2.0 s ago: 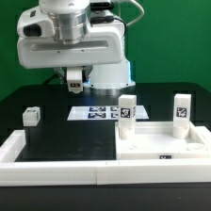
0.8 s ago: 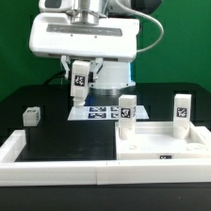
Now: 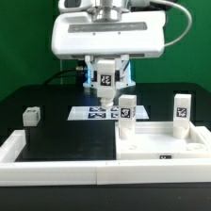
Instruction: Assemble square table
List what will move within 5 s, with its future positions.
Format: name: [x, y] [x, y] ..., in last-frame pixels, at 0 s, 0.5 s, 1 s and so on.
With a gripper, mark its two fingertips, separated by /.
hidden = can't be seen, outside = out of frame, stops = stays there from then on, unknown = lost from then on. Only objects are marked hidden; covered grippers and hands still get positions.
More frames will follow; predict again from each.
white table leg: [106, 83] [101, 83] [120, 87] [159, 93] [169, 97] [178, 102] [188, 107] [194, 110] [194, 114] [191, 118] [193, 119]
gripper: [99, 80]/[115, 80] [92, 80]/[108, 79] [108, 85]/[124, 84] [159, 94]/[177, 92] [160, 95]/[177, 93] [177, 103]/[194, 101] [177, 103]/[194, 102] [188, 109]/[205, 108] [187, 110]/[204, 108] [182, 116]/[199, 115] [184, 117]/[202, 116]

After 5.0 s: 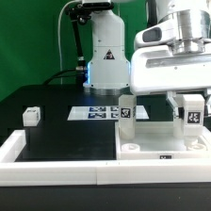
white table leg: [193, 119] [198, 120] [199, 119] [197, 117] [197, 119] [197, 119] [198, 122] [200, 126] [200, 127] [199, 127] [198, 128]
gripper: [184, 117]/[202, 116] [189, 119]/[206, 118] [192, 119]/[209, 118] [188, 113]/[206, 112] [188, 117]/[205, 116] [188, 117]/[206, 116] [190, 122]/[207, 121] [193, 125]/[209, 124] [182, 126]/outside [181, 125]/outside [174, 101]/outside

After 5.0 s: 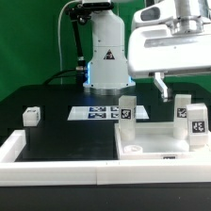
gripper: [174, 101]/outside [178, 107]/outside [176, 109]/outside [174, 114]/outside [182, 114]/[205, 111] [184, 113]/[203, 112] [188, 112]/[206, 113] [190, 112]/[205, 114] [189, 111]/[206, 115] [184, 110]/outside [186, 111]/outside

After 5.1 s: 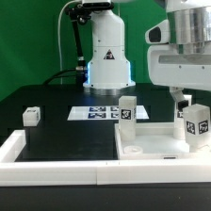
gripper: [186, 111]/outside [185, 112]/outside [182, 113]/outside [179, 115]/outside [176, 117]/outside [179, 117]/[209, 113] [186, 116]/[203, 114] [186, 115]/[205, 114] [192, 114]/[209, 116] [195, 114]/[209, 117] [187, 112]/outside

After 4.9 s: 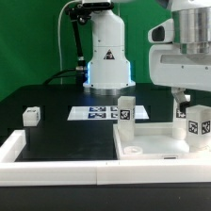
gripper: [188, 112]/outside [184, 114]/outside [180, 116]/outside [181, 119]/outside [181, 120]/outside [190, 119]/[205, 117] [189, 118]/[207, 117] [192, 118]/[209, 119] [194, 117]/[209, 120] [187, 116]/outside [184, 117]/outside

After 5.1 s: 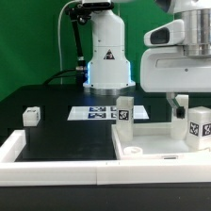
gripper: [184, 118]/outside [182, 121]/outside [182, 122]/outside [192, 121]/[207, 119] [191, 121]/[208, 120] [193, 119]/outside [193, 119]/[208, 122] [194, 119]/[206, 122] [186, 117]/outside [182, 119]/outside [181, 121]/outside

